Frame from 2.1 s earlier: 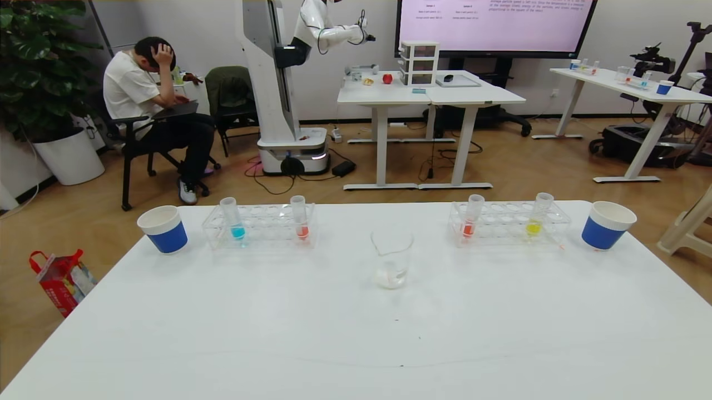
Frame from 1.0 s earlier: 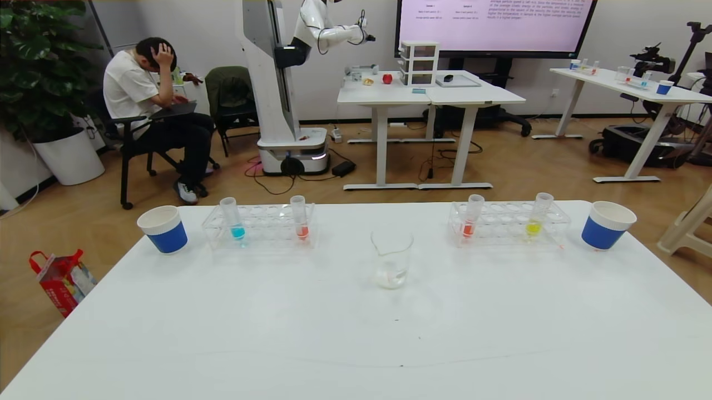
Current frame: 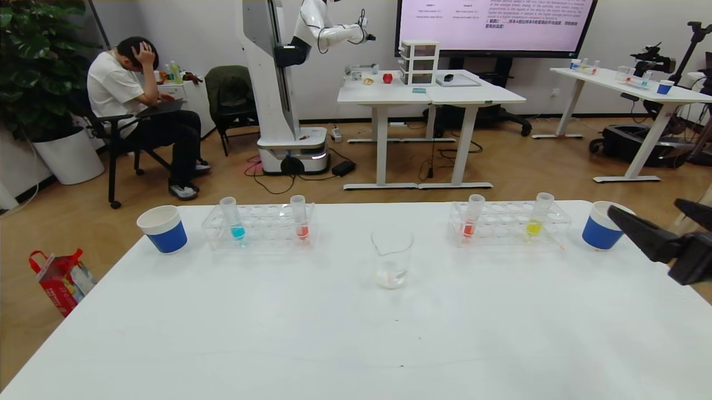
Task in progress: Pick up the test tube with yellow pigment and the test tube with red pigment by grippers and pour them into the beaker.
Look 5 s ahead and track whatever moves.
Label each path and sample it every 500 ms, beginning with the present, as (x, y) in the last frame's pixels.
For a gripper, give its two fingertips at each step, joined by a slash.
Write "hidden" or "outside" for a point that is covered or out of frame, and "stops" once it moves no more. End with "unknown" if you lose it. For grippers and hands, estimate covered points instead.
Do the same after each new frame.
test tube with yellow pigment: (538, 217) (538, 217) (538, 217) (538, 217) (538, 216) (540, 211) (539, 197) (537, 180) (489, 160) (439, 173) (420, 184)
robot's right gripper: (619, 204)/(682, 201) (538, 190)/(587, 189) (525, 202)/(569, 202) (516, 199)/(556, 198) (528, 194)/(540, 193) (530, 191)/(541, 191) (537, 173)/(548, 172) (534, 160)/(546, 158) (476, 136)/(486, 131) (414, 157)/(422, 146) (396, 180)/(401, 166)

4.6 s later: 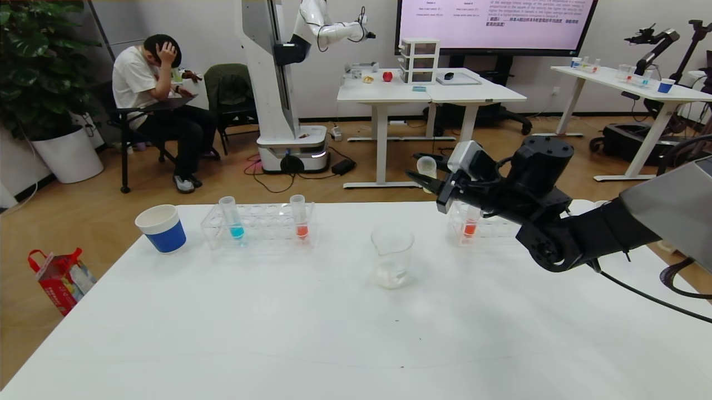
test tube with yellow pigment: (428, 176) (418, 186) (407, 197) (402, 195) (398, 192) (397, 191) (396, 191) (397, 191) (405, 184) (424, 165) (444, 147)
robot's right gripper: (408, 163)/(415, 152) (394, 183)/(399, 168) (385, 195)/(388, 181) (379, 197)/(381, 184) (377, 194)/(378, 182) (376, 195)/(377, 183) (375, 195)/(376, 184) (376, 197)/(376, 187) (376, 200)/(375, 190) (371, 179)/(373, 166) (422, 135)/(430, 122)

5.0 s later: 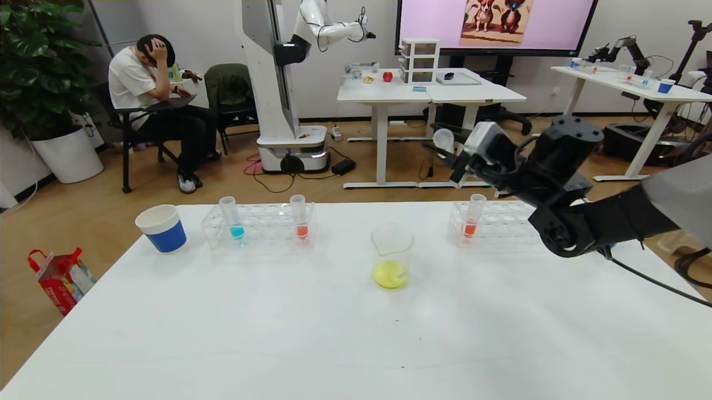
test tube with yellow pigment: (444, 147) (495, 152) (546, 157) (593, 167) (627, 179) (623, 195) (609, 212) (598, 220) stops
robot's right gripper: (422, 135)/(430, 122) (450, 123)/(463, 120) (525, 128)/(537, 128) (599, 138)/(612, 138) (620, 153)/(634, 154) (618, 166)/(631, 167) (605, 179)/(622, 180) (588, 166)/(633, 171) (523, 135)/(566, 135) (534, 92)/(586, 93) outside

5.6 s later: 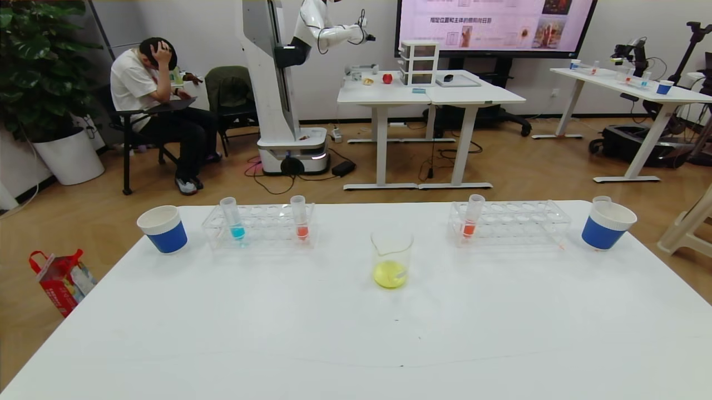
robot's left gripper: outside outside outside outside outside/(86, 244) (179, 193)/(246, 191) (267, 214)/(319, 213) (281, 208)/(328, 210) (283, 200)/(327, 201) (300, 200)/(312, 200) (301, 197)/(314, 197)

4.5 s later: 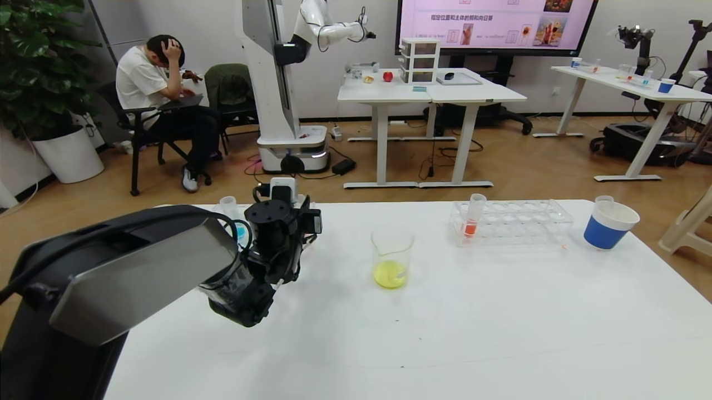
robot's left gripper: (302, 200)/(311, 200) (301, 195)/(314, 196) (305, 165)/(306, 165) (303, 163)/(304, 163) (306, 177)/(308, 177) (280, 200)/(329, 202) (282, 210)/(331, 211) (288, 209)/(333, 210) (286, 204)/(331, 204) (296, 201)/(316, 201) (301, 200)/(313, 199)

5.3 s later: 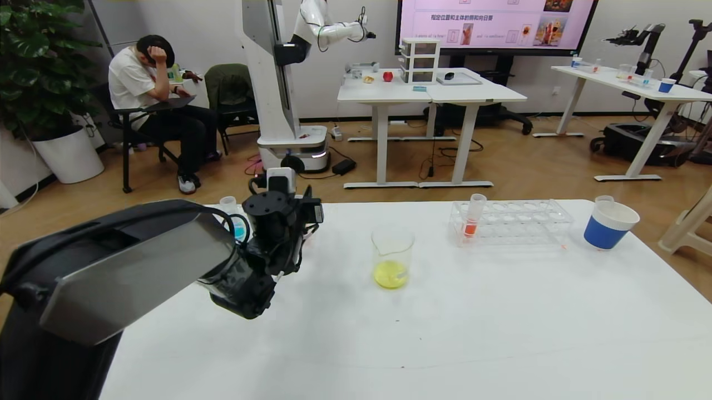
test tube with red pigment: (300, 219) (300, 219) (300, 219) (300, 219) (300, 219) (300, 219) (300, 219) (300, 216) (301, 204) (303, 191) (309, 177)
robot's left gripper: (301, 191)/(313, 190) (302, 159)/(304, 159) (298, 160)/(299, 160) (280, 179)/(313, 182) (256, 196)/(294, 208) (273, 209)/(308, 222) (285, 202)/(321, 215) (298, 204)/(309, 208) (300, 200)/(309, 203) (297, 171)/(308, 174) (309, 160)/(320, 164)

